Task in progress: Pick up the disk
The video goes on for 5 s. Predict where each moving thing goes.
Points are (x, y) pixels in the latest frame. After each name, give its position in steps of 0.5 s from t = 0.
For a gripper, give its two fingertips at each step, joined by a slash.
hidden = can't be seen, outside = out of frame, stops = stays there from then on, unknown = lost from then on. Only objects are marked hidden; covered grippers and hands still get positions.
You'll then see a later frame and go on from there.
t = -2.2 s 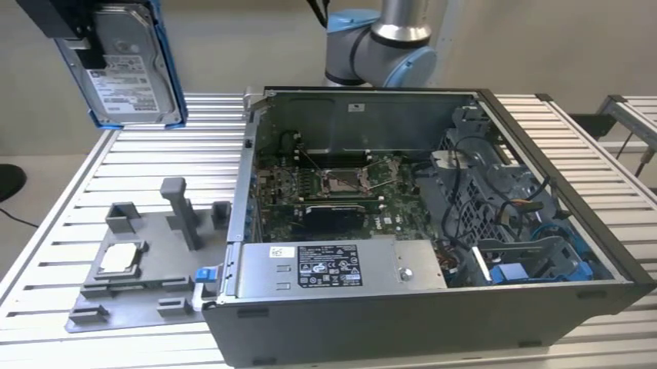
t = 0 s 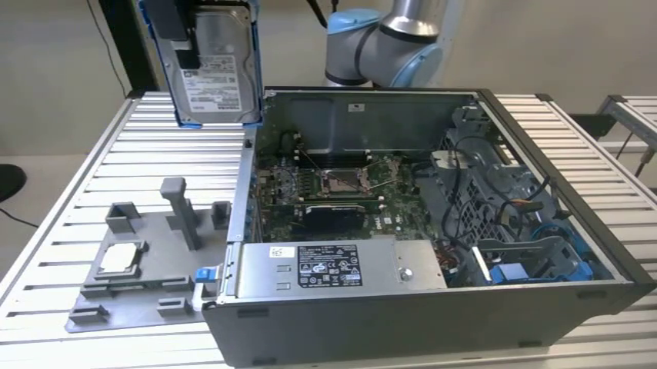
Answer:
hard disk in blue caddy: (208, 64) (227, 63) (247, 63) (267, 63) (289, 63) (309, 63) (328, 63) (348, 63) (367, 63) (385, 63) (398, 63)
black Robotiq gripper: (190, 67)/(193, 58) (211, 67)/(214, 58) (232, 67)/(234, 58) (253, 67)/(254, 59) (273, 67)/(274, 59) (293, 68)/(294, 59) (313, 68)/(314, 59) (333, 68)/(333, 59) (352, 68)/(352, 60) (370, 69)/(369, 60) (384, 69)/(383, 60)

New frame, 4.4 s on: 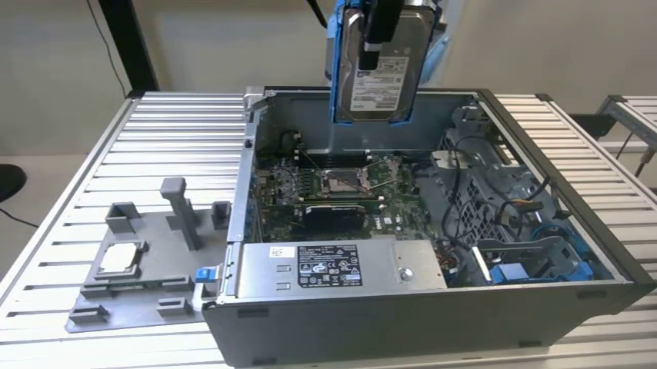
hard disk in blue caddy: (383, 63) (396, 63) (406, 64) (411, 66) (416, 71) (422, 80) (429, 90) (437, 102) (446, 115) (455, 128) (464, 141)
black Robotiq gripper: (368, 69)/(366, 60) (382, 69)/(380, 60) (392, 70)/(390, 62) (396, 72)/(394, 64) (401, 78)/(398, 69) (407, 87)/(403, 78) (413, 99)/(409, 89) (420, 112)/(416, 102) (429, 127)/(424, 116) (437, 142)/(431, 131) (445, 157)/(439, 145)

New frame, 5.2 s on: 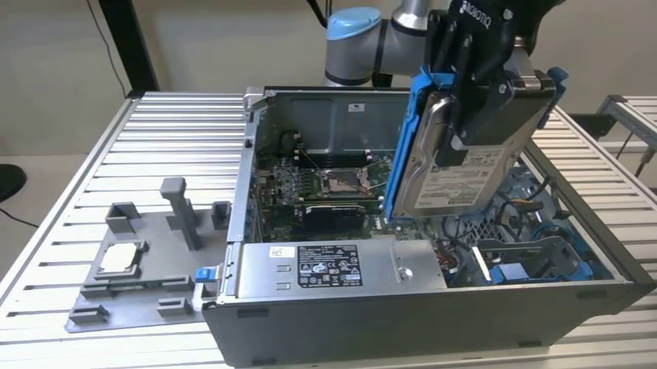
hard disk in blue caddy: (467, 147) (487, 151) (507, 156) (526, 160) (546, 165) (565, 168) (578, 171) (581, 175) (584, 180) (586, 184) (585, 186)
black Robotiq gripper: (449, 163)/(442, 151) (471, 167)/(464, 155) (494, 171)/(485, 158) (516, 175)/(507, 162) (539, 180)/(528, 166) (558, 182)/(547, 169) (571, 185)/(559, 172) (573, 189)/(562, 175) (577, 192)/(565, 179) (578, 196)/(567, 183) (577, 199)/(566, 185)

